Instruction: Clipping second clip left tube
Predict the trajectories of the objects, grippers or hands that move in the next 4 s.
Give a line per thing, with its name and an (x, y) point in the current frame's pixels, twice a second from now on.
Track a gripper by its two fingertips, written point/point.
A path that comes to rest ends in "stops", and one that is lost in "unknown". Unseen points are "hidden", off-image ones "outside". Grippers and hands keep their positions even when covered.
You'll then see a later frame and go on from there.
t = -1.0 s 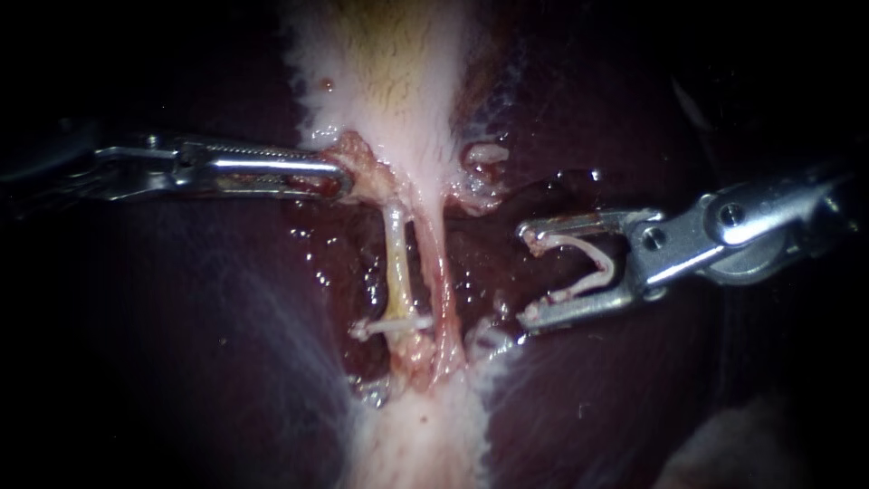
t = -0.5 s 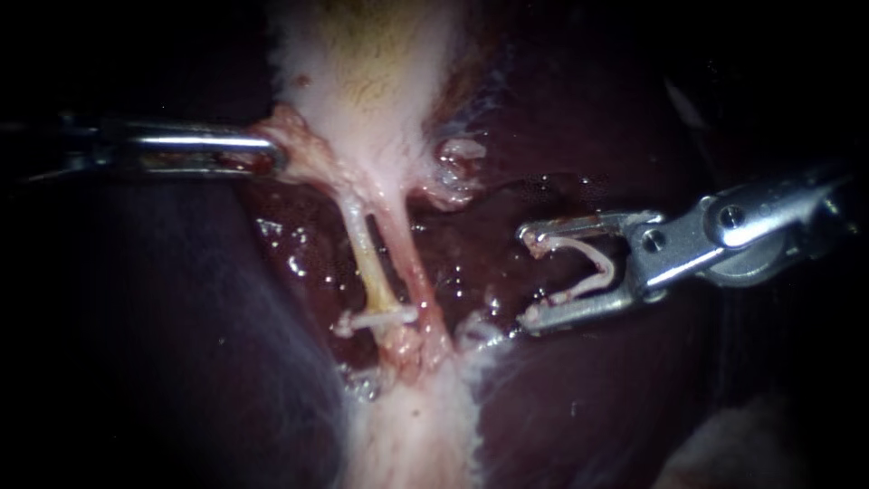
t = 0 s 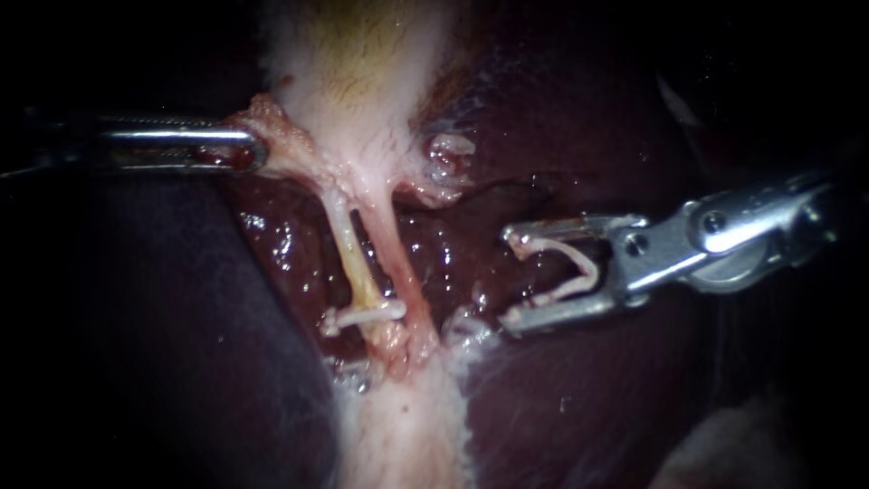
white surgical clip: (555, 276) (492, 289) (428, 302) (376, 302) (354, 325) (335, 367) (322, 390) (320, 379) (316, 371)
white surgical clip: (364, 315) (365, 315) (365, 315) (362, 318) (356, 332) (341, 360) (330, 382) stops
yellowish tissue tube: (356, 265) (356, 265) (356, 266) (355, 266) (350, 273) (334, 292) (323, 308) (327, 304) (329, 302)
pink tissue tube: (401, 272) (401, 272) (401, 273) (399, 273) (396, 275) (398, 284) (394, 299) (395, 293) (395, 289)
pale yellow gallbladder: (357, 82) (357, 82) (357, 83) (357, 84) (357, 85) (356, 91) stops
left gripper: (263, 147)/(258, 163) (265, 150)/(259, 167) (267, 154)/(260, 170) (270, 158)/(263, 174) stops
right gripper: (504, 232)/(502, 325) (448, 248)/(441, 334) (391, 264)/(379, 343) (344, 271)/(333, 343) (327, 292)/(310, 365) (293, 333)/(288, 412) (274, 357)/(274, 439) (277, 360)/(276, 410) (272, 365)/(270, 382)

